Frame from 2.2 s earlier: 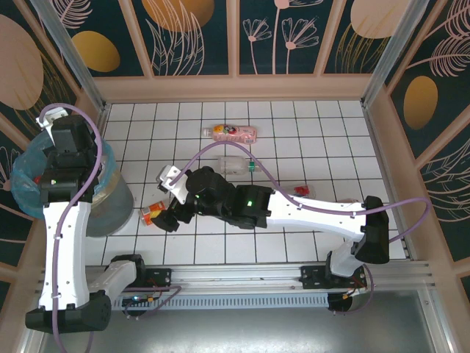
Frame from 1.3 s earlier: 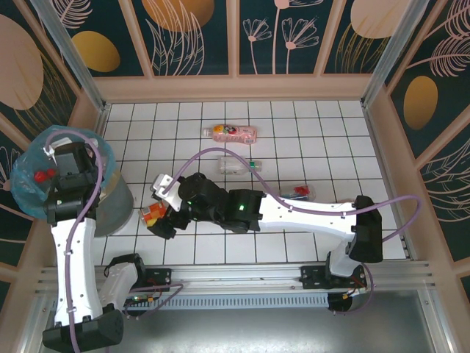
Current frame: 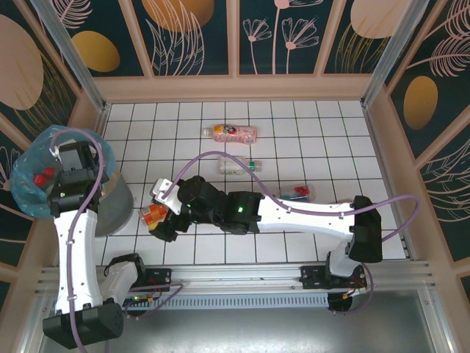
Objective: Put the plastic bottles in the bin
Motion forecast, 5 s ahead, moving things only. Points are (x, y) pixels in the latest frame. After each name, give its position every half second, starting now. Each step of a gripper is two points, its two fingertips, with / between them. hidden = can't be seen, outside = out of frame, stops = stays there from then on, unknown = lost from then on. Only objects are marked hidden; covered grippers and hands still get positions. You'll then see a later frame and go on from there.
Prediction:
blue-capped water bottle: (293, 195) (293, 195) (293, 195) (293, 195) (293, 195) (293, 195) (290, 190) (274, 173) (247, 166) (240, 160) (236, 157)
robot's left gripper: (81, 172)/(81, 172) (36, 132)/(58, 120) (103, 119)/(120, 116) (178, 132)/(195, 136) (194, 142)/(210, 151) (193, 145)/(210, 156) (191, 146)/(208, 156) (207, 129)/(222, 136) (229, 134)/(237, 144) (231, 138)/(233, 141) (212, 121)/(214, 122)
robot's right gripper: (153, 224)/(167, 194) (154, 196)/(174, 169) (201, 173)/(224, 166) (256, 173)/(281, 165) (284, 194)/(299, 172) (294, 205)/(303, 182) (291, 202)/(295, 190) (274, 178)/(281, 166) (242, 176)/(248, 164) (236, 174)/(242, 161) (228, 172)/(243, 144)

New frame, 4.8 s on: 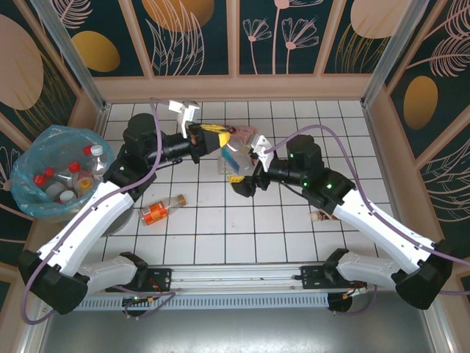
blue-capped water bottle: (236, 157) hidden hidden hidden hidden hidden hidden hidden (63, 186) stops
robot's left gripper: (225, 131)/(226, 132) (136, 90)/(140, 89) (41, 104)/(48, 102) (33, 141)/(39, 139) (28, 149)/(51, 139) (41, 145)/(57, 138) (54, 111)/(70, 106) (171, 105)/(188, 108) (247, 132)/(261, 143) (248, 138)/(263, 151) (245, 140)/(260, 153)
robot's right gripper: (229, 178)/(242, 151) (228, 167)/(245, 138) (220, 175)/(234, 145) (218, 182)/(232, 151) (208, 196)/(220, 165) (207, 197)/(218, 167) (213, 165)/(232, 143) (294, 145)/(320, 153) (337, 185)/(353, 209) (330, 198)/(341, 218) (329, 198)/(339, 216)

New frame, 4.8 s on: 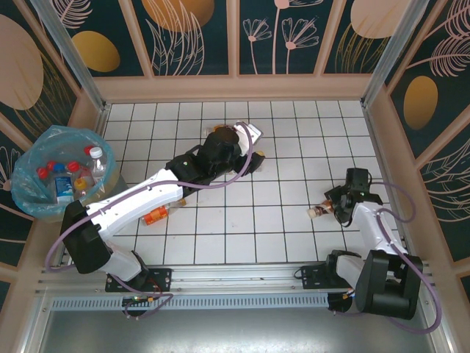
brown coffee bottle: (333, 206) (334, 206) (326, 192) (302, 177) (288, 174) (286, 174) (284, 171) (258, 144) (187, 92) hidden hidden
robot's left gripper: (245, 140)/(260, 153) (245, 140)/(260, 153) (243, 160)/(253, 183) (271, 183)/(271, 204) (273, 183)/(272, 199) (272, 181)/(272, 192) (271, 182)/(271, 187) (254, 158)/(257, 164) (144, 97)/(151, 96) (58, 114)/(67, 111) (54, 152)/(61, 149)
robot's right gripper: (331, 197)/(338, 212) (329, 201)/(337, 215) (325, 185)/(328, 194) (298, 170)/(301, 179) (283, 167)/(286, 176) (281, 168)/(284, 177) (279, 161)/(284, 181) (283, 123)/(292, 145) (268, 117)/(281, 137) (258, 124)/(272, 142) (258, 130)/(272, 148)

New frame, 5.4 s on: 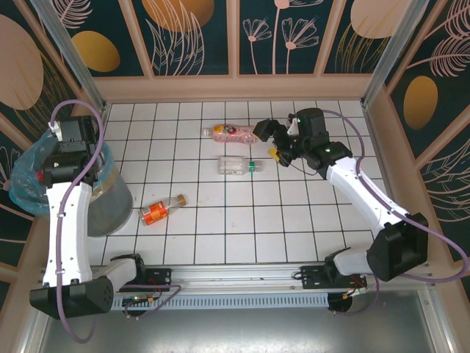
robot's left gripper: (62, 161)/(82, 154) (62, 152)/(79, 145) (80, 129)/(94, 124) (124, 130)/(137, 130) (188, 166)/(201, 174) (185, 192)/(196, 202) (179, 195)/(189, 204) (174, 199)/(184, 209) (175, 196)/(182, 203) (165, 121)/(177, 125) (69, 102)/(86, 99)
robot's right gripper: (254, 133)/(268, 151) (251, 136)/(266, 153) (231, 145)/(252, 153) (203, 180)/(218, 170) (267, 153)/(286, 150) (270, 160)/(290, 159) (268, 162)/(288, 160) (267, 163)/(286, 162) stops

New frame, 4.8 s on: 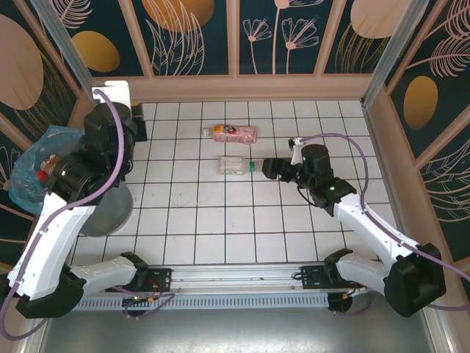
orange-labelled bottle: hidden hidden (75, 146) (74, 145) (71, 142) (69, 139) (74, 146) (69, 152) stops
robot's left gripper: (115, 105)/(130, 104) (37, 104)/(53, 100) (49, 108)/(63, 102) (43, 124)/(52, 116) (38, 125)/(46, 117) (35, 122)/(42, 113) (37, 136)/(43, 120) outside/(9, 113) (30, 123)/(43, 110) (137, 100)/(155, 99) (219, 119)/(235, 130)
robot's right gripper: (265, 162)/(284, 162) (263, 162)/(282, 161) (264, 161)/(283, 160) (264, 161)/(282, 160) (263, 161)/(281, 161) (262, 162)/(280, 163) (260, 163)/(278, 164) (259, 165)/(277, 165) (254, 162)/(271, 164) (252, 148)/(271, 150) (282, 151)/(301, 156)

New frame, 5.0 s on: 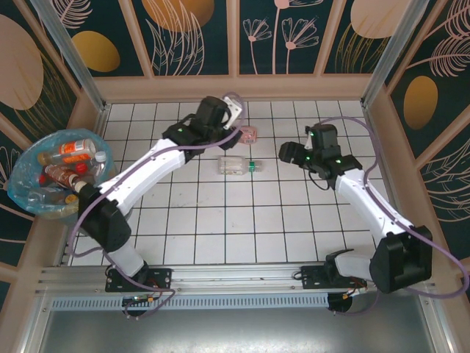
clear green-capped bottle: (238, 165) (238, 165) (237, 167) (236, 168) (236, 170) (180, 160) (124, 150) (88, 146) (81, 154) (82, 165) (80, 165)
robot's left gripper: (220, 120)/(236, 131) (259, 143)/(268, 156) (257, 150)/(267, 164) (252, 158)/(260, 172) (253, 159)/(257, 166) (240, 111)/(248, 117) (114, 93)/(126, 88) (48, 113)/(60, 104) (37, 132)/(44, 123) (44, 158)/(52, 138) (25, 145)/(32, 131)
robot's right gripper: (283, 152)/(302, 157) (291, 175)/(307, 180) (290, 180)/(308, 185) (289, 180)/(307, 186) (289, 180)/(307, 185) (277, 158)/(293, 163) (243, 143)/(258, 144) (230, 147)/(245, 148) (229, 149)/(243, 150) stops

